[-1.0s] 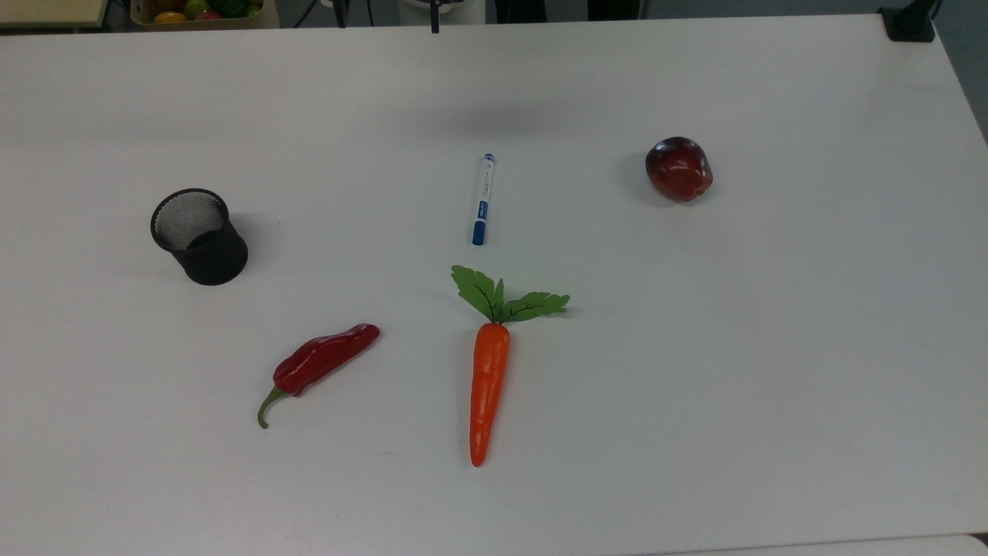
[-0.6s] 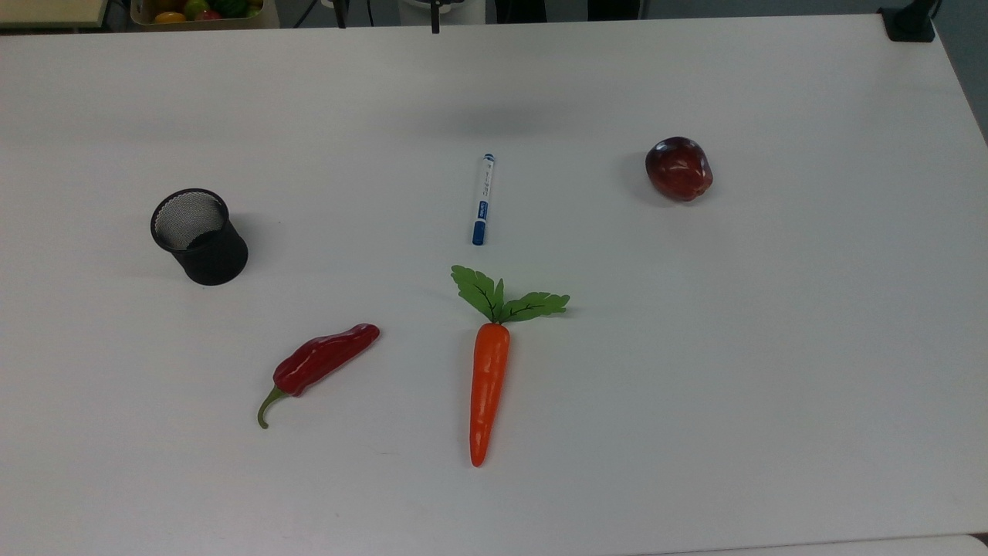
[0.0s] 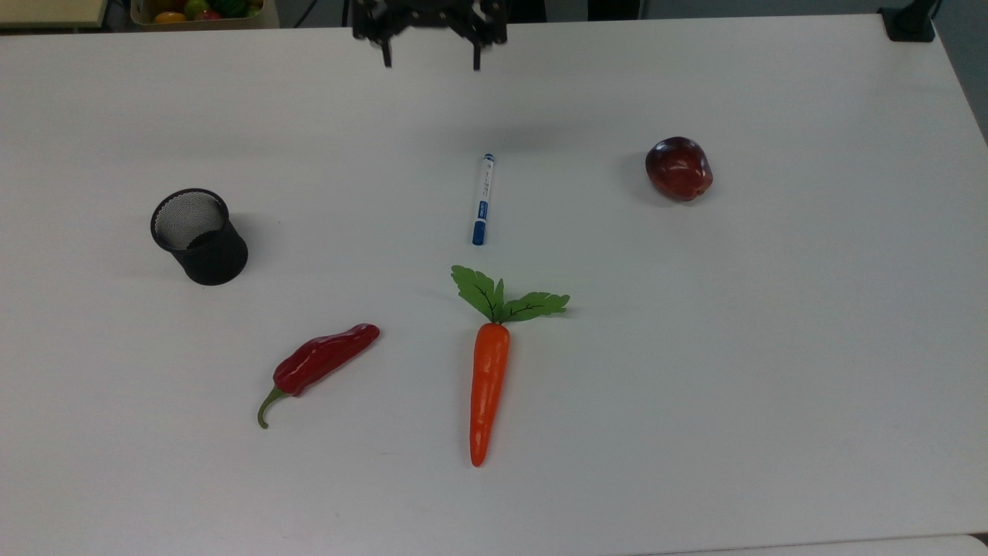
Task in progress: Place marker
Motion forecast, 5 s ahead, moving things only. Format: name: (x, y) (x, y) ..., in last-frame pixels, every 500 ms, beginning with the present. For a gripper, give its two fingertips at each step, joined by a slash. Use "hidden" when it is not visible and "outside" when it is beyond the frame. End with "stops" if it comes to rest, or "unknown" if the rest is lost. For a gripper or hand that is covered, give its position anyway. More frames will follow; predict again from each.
white marker with blue cap: (483, 199) (483, 199) (483, 199) (483, 199) (485, 198) (490, 195) (474, 170) (407, 149) (220, 167) (121, 209) (162, 237)
gripper: (392, 61)/(472, 63) (434, 128)/(506, 128) (450, 186)/(515, 185) (462, 215)/(503, 217) (475, 220)/(491, 221) (482, 220)/(493, 221) (491, 188)/(503, 189) (400, 166)/(414, 168) (202, 180)/(216, 185) (97, 220)/(111, 225) (140, 253)/(153, 258)

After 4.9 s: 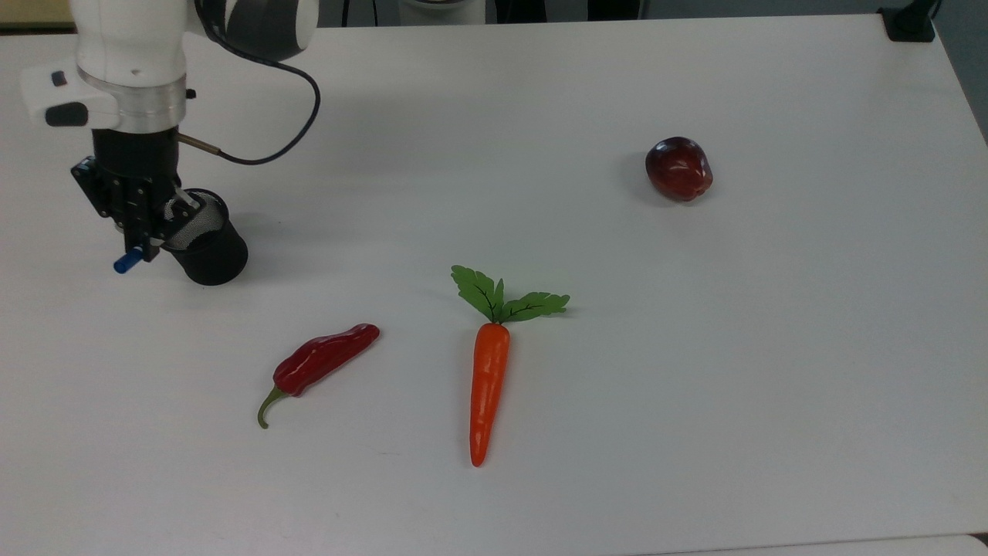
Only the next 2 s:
white marker with blue cap: (161, 236) (174, 239) (191, 238) stops
gripper: (134, 251)/(147, 256) (148, 255)/(164, 260) (127, 242)/(184, 263) (167, 242)/(241, 267) (301, 184)/(381, 201)

